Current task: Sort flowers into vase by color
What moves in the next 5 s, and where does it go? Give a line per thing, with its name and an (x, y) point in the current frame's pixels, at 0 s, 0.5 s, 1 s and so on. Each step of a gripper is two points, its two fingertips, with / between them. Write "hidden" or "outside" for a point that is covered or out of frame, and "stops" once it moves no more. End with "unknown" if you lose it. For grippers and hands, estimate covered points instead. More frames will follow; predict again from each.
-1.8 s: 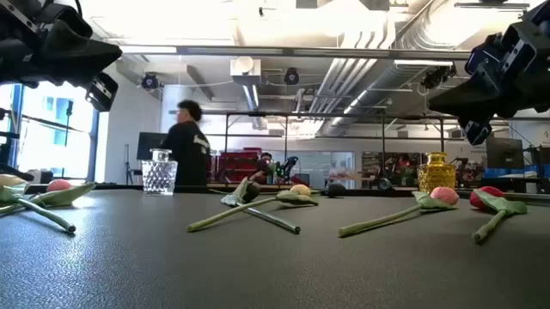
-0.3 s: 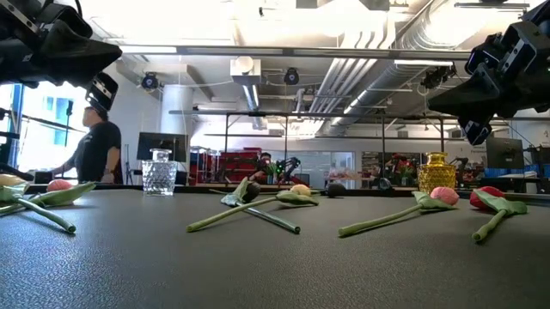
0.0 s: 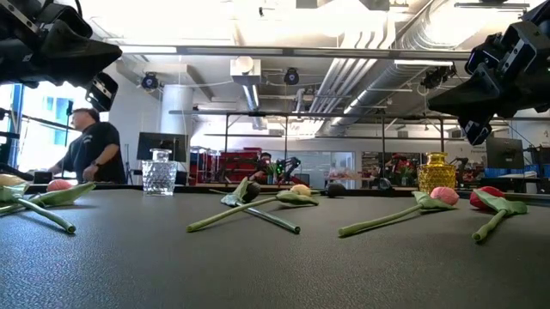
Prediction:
left gripper: (121, 53)/(119, 49) (122, 53)/(120, 49) (145, 70)/(143, 66) (145, 70)/(143, 66) (148, 69)/(146, 64) (148, 69)/(146, 64) (156, 81)/(154, 77) (157, 102)/(156, 98) (165, 105)/(163, 101) (178, 99)/(177, 94) (188, 101)/(187, 97)
right gripper: (429, 102)/(429, 107) (428, 103)/(428, 108) (425, 98)/(425, 102) (417, 71)/(421, 84) (422, 118)/(420, 135) (395, 110)/(399, 125) (362, 118)/(373, 133) (337, 144)/(351, 158) (369, 163)/(385, 179) (465, 169)/(496, 175) (492, 185)/(521, 188)

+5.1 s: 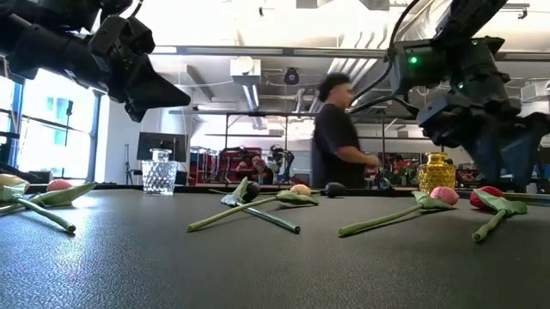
red tulip: (497, 207) (498, 204) (492, 196) (457, 163) (423, 115) (408, 74) (419, 78) (425, 84) (423, 92) (416, 97) (410, 106)
pink tulip: (411, 209) (411, 209) (409, 209) (401, 210) (395, 211) stops
right gripper: (493, 189)/(522, 191) (490, 200)/(509, 197) (478, 200)/(489, 193) (433, 155)/(440, 152) (401, 98)/(406, 98) (399, 56)/(404, 55) (411, 59)/(416, 59) (418, 68)/(422, 67) (418, 76)/(424, 76) (415, 79)/(424, 80) (418, 71)/(432, 72)

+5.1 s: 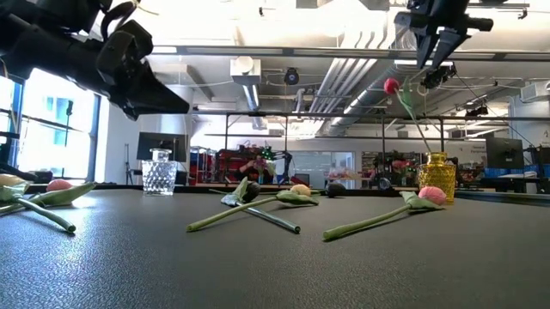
pale yellow tulip: (265, 203) (265, 203) (265, 203) (265, 203) (265, 203) (265, 203) (266, 204) (277, 185) (294, 154) (306, 126) (302, 113)
dark purple tulip: (253, 205) (253, 205) (253, 205) (253, 205) (253, 205) (253, 205) (254, 206) (250, 205) (243, 202) (237, 199) (237, 199)
left gripper: (189, 110)/(188, 106) (189, 108)/(189, 99) (189, 109)/(190, 100) (217, 122)/(220, 113) (240, 141)/(251, 132) (246, 183)/(287, 172) (277, 200)/(302, 193) (308, 178)/(313, 174) (328, 141)/(330, 136) (343, 106)/(343, 101) (340, 83)/(339, 79)
right gripper: (419, 69)/(434, 69) (409, 52)/(424, 58) (388, 45)/(401, 51) (398, 91)/(406, 94) (407, 127)/(411, 127) (412, 125)/(416, 125) (413, 122)/(417, 122) (406, 118)/(411, 120) (396, 114)/(401, 120) (383, 101)/(389, 112) (360, 61)/(366, 76)

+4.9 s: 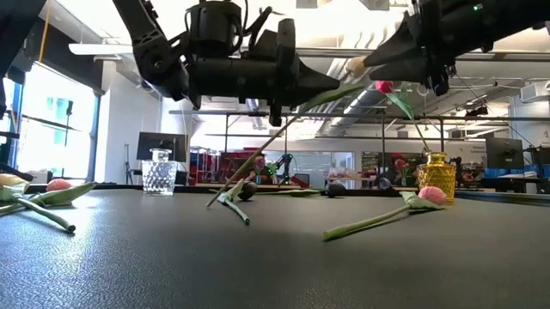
pale yellow tulip: (302, 115) (306, 105) (306, 105) (311, 112) (336, 111) (378, 91) (415, 65) (433, 61) (452, 56) (453, 59) (453, 70)
dark purple tulip: (237, 199) (237, 199) (237, 199) (237, 199) (260, 199) (285, 198) stops
left gripper: (339, 86)/(339, 82) (342, 72)/(341, 68) (342, 72)/(341, 68) (342, 83)/(342, 78) (338, 99)/(342, 91) (334, 111)/(341, 100) (334, 112)/(341, 101) (333, 114)/(341, 103) (333, 117)/(340, 106) stops
right gripper: (363, 63)/(370, 77) (345, 55)/(352, 69) (342, 58)/(345, 65) (343, 67)/(345, 73) (360, 72)/(362, 77) (391, 58)/(394, 63) (420, 32)/(422, 37) (438, 22)/(441, 27) (457, 13)/(459, 16) (458, 16)/(460, 19) (453, 31)/(456, 35)

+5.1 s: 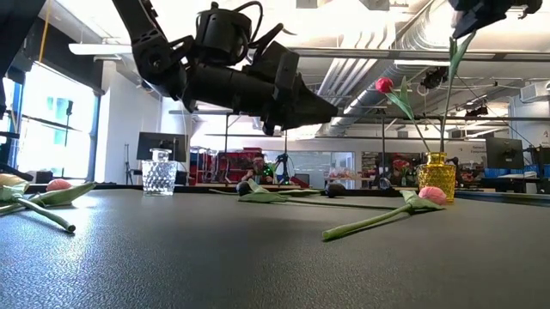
pale yellow tulip: (453, 72) (437, 87) (421, 101) (414, 107) (413, 107) (412, 107) (412, 107) (412, 107) (412, 107) hidden hidden
left gripper: (331, 120)/(339, 110) (330, 122)/(338, 111) (329, 123)/(336, 113) (329, 127)/(336, 117) (330, 132)/(337, 122) (332, 132)/(340, 121) (336, 124)/(346, 110) (352, 106)/(365, 91) (359, 87)/(376, 71) (401, 102)/(423, 86) (467, 140)/(494, 123)
right gripper: (452, 35)/(455, 39) (441, 44)/(449, 46) (429, 53)/(442, 54) (422, 70)/(437, 71) (418, 92)/(433, 96) (410, 108)/(423, 116) (398, 114)/(406, 128) (376, 107)/(378, 129) (374, 117)/(375, 138) outside outside

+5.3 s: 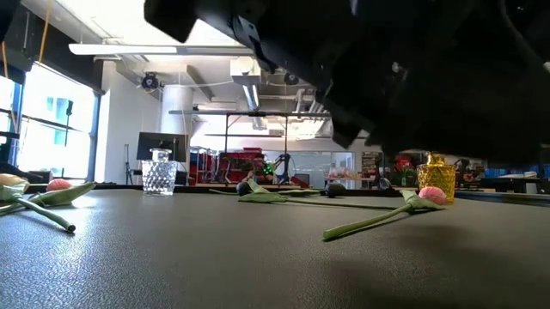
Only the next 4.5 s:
red tulip: hidden hidden hidden hidden hidden hidden (364, 76) (359, 111) (334, 114) (306, 105)
left gripper: (507, 163)/(537, 146) (512, 160)/(542, 143) (517, 156)/(546, 139) (520, 154)/(548, 137) outside outside (441, 80)/(454, 73) (405, 120)/(415, 114) (356, 122)/(364, 117) (322, 102)/(326, 98)

